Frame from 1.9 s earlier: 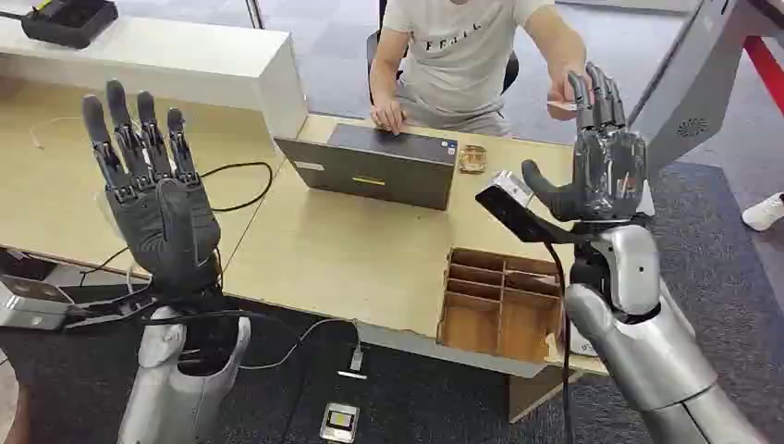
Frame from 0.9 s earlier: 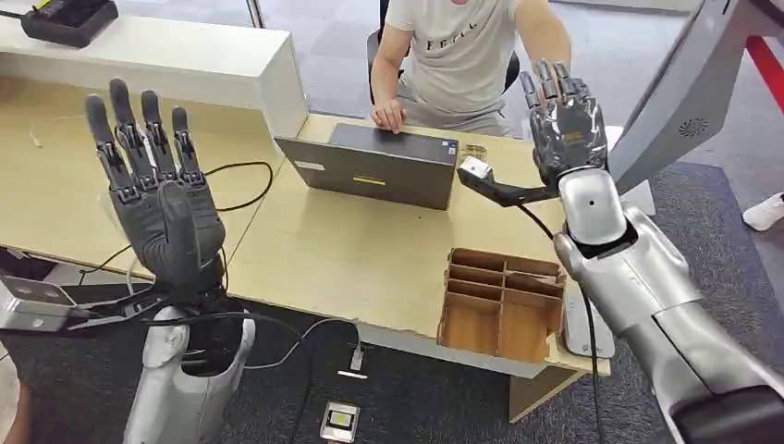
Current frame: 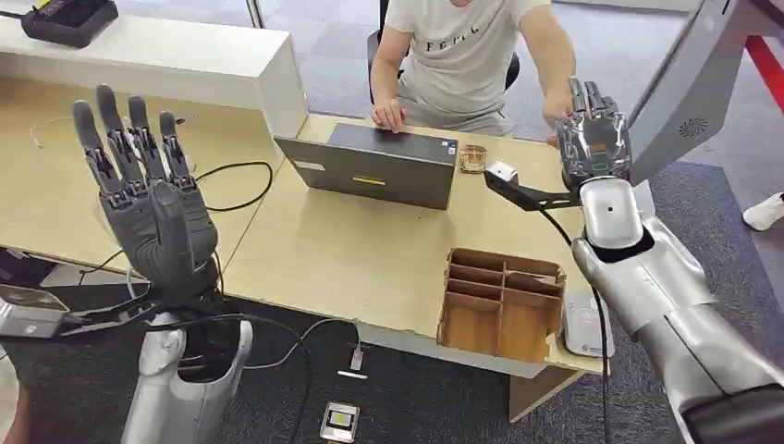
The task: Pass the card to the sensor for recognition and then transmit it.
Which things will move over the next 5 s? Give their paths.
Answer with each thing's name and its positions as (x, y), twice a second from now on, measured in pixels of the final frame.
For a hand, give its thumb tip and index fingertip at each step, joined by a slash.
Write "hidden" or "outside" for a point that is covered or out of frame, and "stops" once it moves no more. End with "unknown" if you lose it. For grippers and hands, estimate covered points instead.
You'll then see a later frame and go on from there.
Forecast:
white card: hidden hidden (630, 173) (656, 242) (671, 278) (673, 308) (647, 328) (625, 341) (614, 342) (612, 341) (646, 305)
left robot hand: (160, 185)/(167, 114) (151, 192)/(154, 120) (142, 199)/(142, 126) (104, 208)/(93, 137) (78, 209)/(66, 136) (65, 210)/(51, 135) (64, 213)/(52, 137) (68, 214)/(57, 135) (71, 213)/(61, 130) (66, 208)/(55, 126) (73, 208)/(66, 123)
right robot hand: (568, 142)/(564, 121) (595, 156)/(597, 136) (621, 170)/(631, 150) (649, 231)/(669, 222) (655, 267)/(682, 259) (658, 298)/(685, 291) (638, 321)/(660, 313) (616, 335)/(636, 326) (606, 336)/(625, 327) (604, 334)/(623, 326) (639, 295)/(661, 288)
human hand on the right: (548, 131)/(552, 145) (535, 151)/(540, 166) (522, 170)/(528, 186) stops

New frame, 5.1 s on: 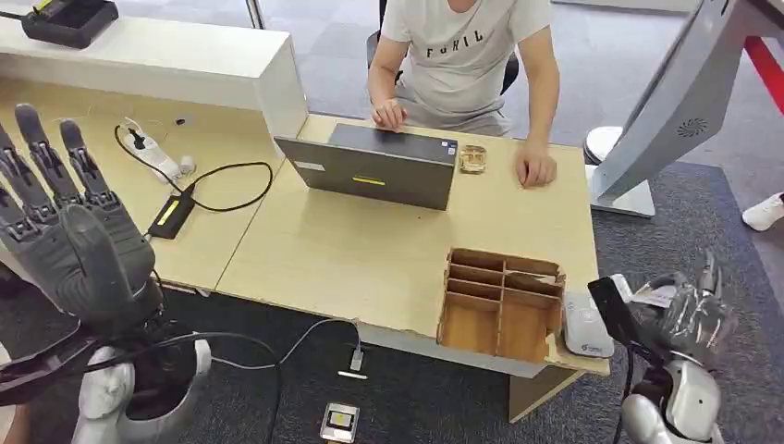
white card: (654, 296) (666, 186) (596, 141) (568, 141) (552, 146) (545, 150) (540, 118) (530, 169) (532, 171) (533, 172) hidden
left robot hand: (75, 209)/(69, 123) (99, 200)/(100, 108) (123, 195)/(127, 105) (143, 192)/(151, 106) (156, 186)/(163, 105) (160, 185)/(168, 105) (159, 184)/(165, 107) (157, 194)/(160, 123) (132, 204)/(129, 132) (114, 213)/(107, 138) (115, 216)/(114, 134)
right robot hand: (648, 286)/(671, 278) (655, 175)/(675, 163) (585, 130)/(601, 111) (556, 132)/(565, 114) (541, 142)/(547, 123) (535, 152)/(541, 129) (533, 174)/(549, 99) (550, 189)/(584, 108) (536, 256)/(574, 173) (520, 311)/(557, 228) (504, 319)/(520, 240)
human hand on the right: (518, 169)/(524, 185) (518, 169)/(524, 185) (522, 170)/(527, 184) (515, 147)/(528, 161) (508, 121)/(525, 132) (521, 131)/(530, 145) (521, 117)/(534, 125) (523, 163)/(534, 183) (522, 171)/(534, 186) (521, 177)/(535, 189) (522, 178)/(538, 192)

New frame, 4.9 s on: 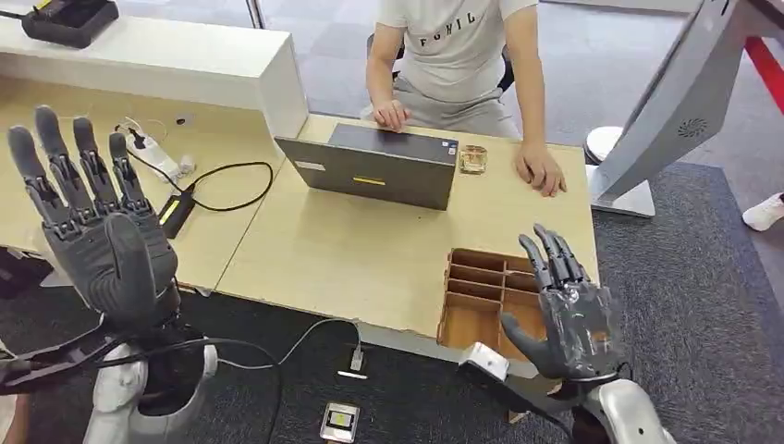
left robot hand: (118, 218)/(116, 135) (107, 205)/(103, 129) (96, 206)/(92, 130) (102, 209)/(100, 131) (108, 212)/(108, 133) (116, 214)/(118, 132) (124, 213)/(126, 130) (130, 210)/(132, 130) (137, 210)/(140, 131) (143, 210)/(147, 132) (152, 212)/(156, 134)
right robot hand: (505, 318)/(523, 238) (501, 324)/(507, 247) (518, 310)/(523, 238) (530, 313)/(536, 241) (543, 316)/(549, 244) (551, 318)/(557, 246) (533, 308)/(541, 246) (524, 293)/(533, 257) (524, 301)/(534, 252) (526, 315)/(537, 242) (522, 285)/(522, 254)
human hand on the right: (524, 177)/(537, 189) (513, 183)/(545, 202) (517, 184)/(543, 204) (514, 182)/(540, 202) stops

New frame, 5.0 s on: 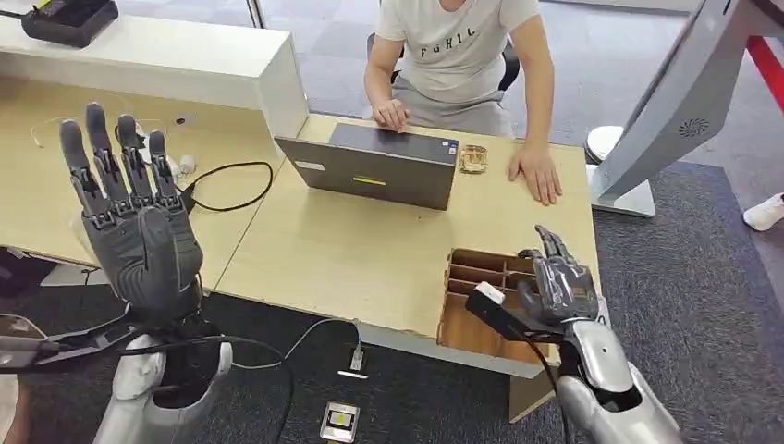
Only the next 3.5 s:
tan card: (533, 283) hidden hidden (535, 256) (543, 224) (527, 148) (526, 139) (530, 149)
wooden desk organizer: (501, 305) (501, 305) (506, 314) (510, 319) stops
left robot hand: (152, 212)/(156, 134) (152, 210)/(153, 134) (149, 210)/(148, 132) (148, 212)/(146, 136) (144, 211)/(143, 135) (139, 209)/(142, 128) (150, 204)/(156, 125) (163, 199)/(173, 122)
right robot hand: (522, 285)/(522, 254) (512, 277)/(510, 261) (510, 272)/(508, 256) (529, 248)/(527, 233) (544, 211)/(541, 196) (530, 135)/(526, 117) (528, 127)/(525, 109) (531, 138)/(529, 120)
human hand on the right: (510, 179)/(537, 200) (510, 179)/(537, 200) (510, 179)/(537, 200) (510, 179)/(537, 199) (510, 178)/(537, 198) (499, 138)/(518, 152) (505, 128)/(521, 141) (516, 128)/(530, 140)

